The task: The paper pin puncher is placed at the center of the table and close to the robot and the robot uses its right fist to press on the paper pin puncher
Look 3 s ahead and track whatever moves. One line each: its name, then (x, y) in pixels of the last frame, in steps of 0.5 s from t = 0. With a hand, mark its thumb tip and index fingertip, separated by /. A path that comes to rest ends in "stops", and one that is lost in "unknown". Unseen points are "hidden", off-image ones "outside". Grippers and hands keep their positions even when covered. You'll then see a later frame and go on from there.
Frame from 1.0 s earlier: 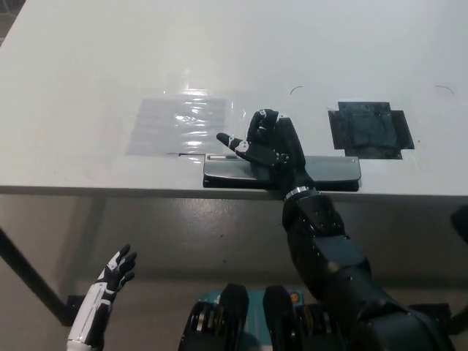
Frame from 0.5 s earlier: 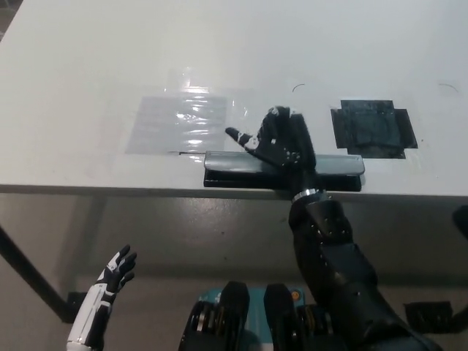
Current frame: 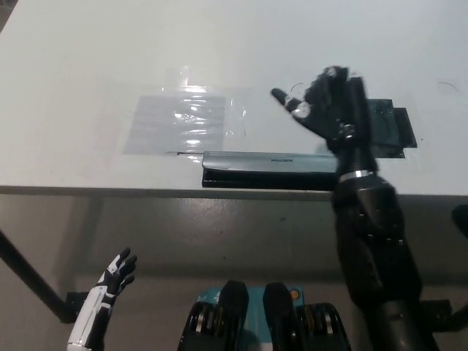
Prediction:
left robot hand: (118, 257)/(129, 249) (118, 256)/(129, 248) (115, 240)/(125, 232) (113, 241)/(124, 233) (114, 230)/(124, 222) (117, 230)/(128, 223) (118, 231)/(129, 224)
right robot hand: (273, 91)/(315, 83) (363, 148)/(397, 92) (337, 317)/(379, 241) (316, 325)/(350, 252) (315, 320)/(352, 245) (315, 320)/(351, 246) (314, 320)/(348, 245)

